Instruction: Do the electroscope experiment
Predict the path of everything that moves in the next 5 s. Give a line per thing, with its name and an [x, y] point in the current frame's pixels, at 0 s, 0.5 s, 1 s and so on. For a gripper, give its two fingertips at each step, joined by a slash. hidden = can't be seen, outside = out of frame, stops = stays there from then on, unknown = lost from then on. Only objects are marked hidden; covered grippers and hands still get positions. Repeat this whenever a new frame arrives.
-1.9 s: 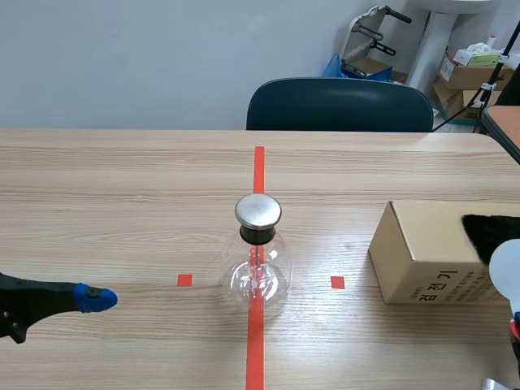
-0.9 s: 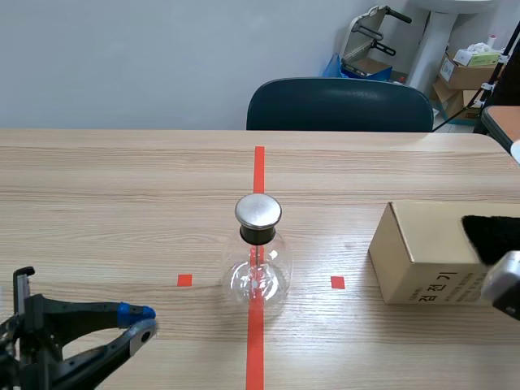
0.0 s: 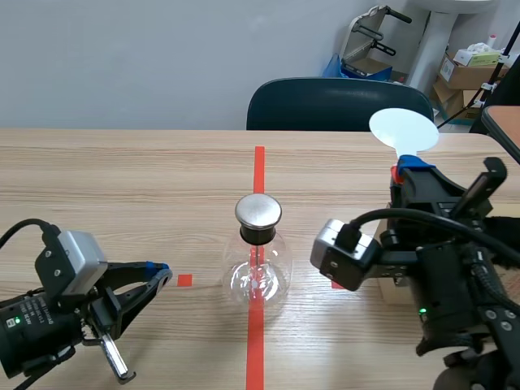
white paddle with red-taped handle: [405, 139] [362, 171] [358, 172] [353, 173] [352, 173] [354, 173] [354, 173] [354, 173] [354, 173] [353, 173] [345, 175]
robot's left gripper: [172, 279]/[172, 279] [199, 308]/[199, 308] [211, 309]/[211, 309] [207, 301]/[207, 301] [206, 298]/[206, 298] [206, 298]/[206, 298] [206, 298]/[206, 298] [206, 298]/[206, 298] [206, 298]/[206, 298] [206, 298]/[206, 298] [202, 304]/[202, 304]
robot's right gripper: [402, 161]/[402, 160] [358, 193]/[359, 192] [349, 195]/[350, 194] stops

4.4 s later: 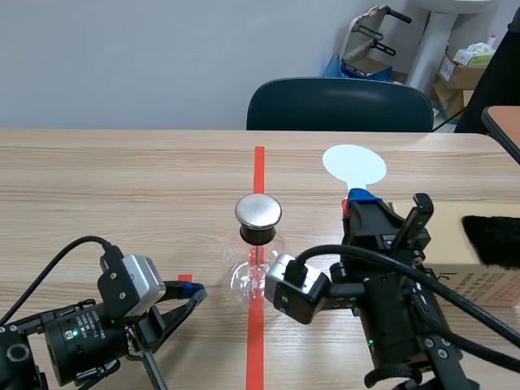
white paddle with red-taped handle: [354, 173] [347, 175] [339, 177] [331, 179] [277, 189] [258, 194] [272, 193] [296, 192] [321, 191] [289, 204] [261, 214]
robot's right gripper: [351, 195]/[352, 194] [351, 195]/[352, 194] [357, 195]/[358, 194] [327, 202]/[327, 201] [272, 215]/[273, 214] [264, 219]/[264, 218] [300, 202]/[301, 201] [361, 209]/[361, 208] [341, 211]/[341, 210] [276, 237]/[276, 236] [274, 238]/[274, 237]

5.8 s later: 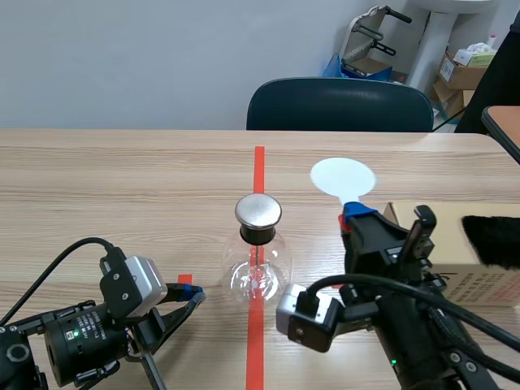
white paddle with red-taped handle: [344, 186] [378, 184] [391, 183] [391, 183] [391, 183] [391, 183] [360, 187] [292, 201] [262, 214] stops
robot's right gripper: [348, 209]/[349, 207] [387, 204]/[388, 203] [387, 204]/[388, 203] [387, 204]/[388, 203] [387, 204]/[388, 203] [387, 204]/[388, 203] [369, 205]/[369, 204] [288, 230]/[288, 229] [275, 238]/[275, 237] stops

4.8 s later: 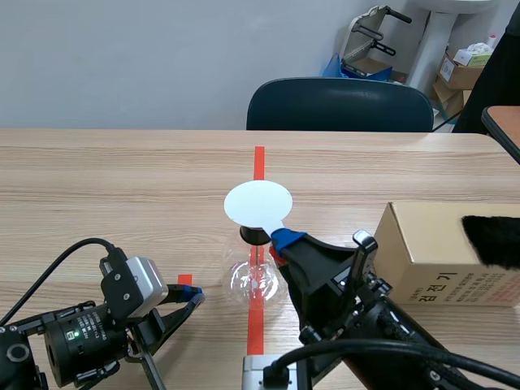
white paddle with red-taped handle: [262, 214] [262, 214] [262, 214] [262, 214] [262, 214] [263, 213] [277, 206] [324, 179] [315, 181] [307, 184] [309, 183]
robot's right gripper: [275, 238]/[275, 237] [275, 238]/[275, 237] [275, 238]/[275, 237] [275, 238]/[275, 237] [275, 238]/[275, 237] [275, 238]/[275, 237] [291, 228]/[291, 228] [341, 201]/[341, 200] [367, 196]/[367, 195] [331, 204]/[331, 203] [300, 215]/[301, 214]

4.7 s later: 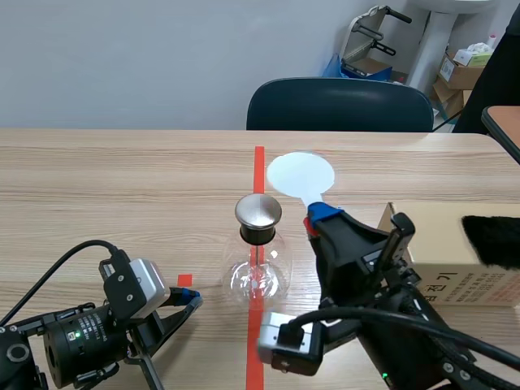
white paddle with red-taped handle: [303, 184] [313, 182] [323, 180] [339, 177] [380, 174] [335, 189] [269, 209] [266, 207] [319, 191] [377, 179] [385, 179]
robot's right gripper: [309, 211]/[309, 210] [300, 215]/[301, 214] [300, 215]/[301, 214] [353, 198]/[354, 197] [386, 195]/[387, 194] [324, 211]/[325, 210] [274, 235]/[274, 234] [270, 238]/[271, 236] [326, 211]/[326, 210] [386, 201]/[386, 199] [386, 200]/[387, 199]

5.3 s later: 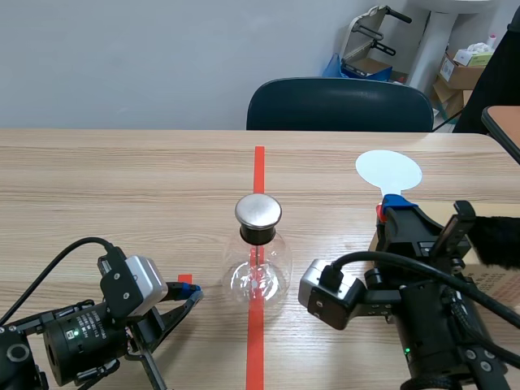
white paddle with red-taped handle: [389, 179] [389, 179] [388, 179] [388, 179] [393, 195] [405, 210] [436, 229] [440, 250] [441, 256] stops
robot's left gripper: [202, 299]/[202, 299] [201, 300]/[201, 300] [201, 300]/[201, 300] [200, 300]/[200, 300] [159, 291]/[173, 326] [137, 304]/[147, 378] [113, 290]/[114, 371] [110, 297]/[110, 378] [85, 271]/[90, 343] [83, 265]/[90, 334] [83, 265]/[90, 334]
robot's right gripper: [386, 200]/[387, 199] [386, 200]/[387, 199] [385, 201]/[386, 200] [385, 201]/[386, 200] [384, 198]/[385, 197] [423, 231]/[423, 230] [450, 255]/[450, 254] [452, 272]/[453, 271] [452, 281]/[452, 280] [435, 307]/[469, 249] [435, 307]/[469, 249]

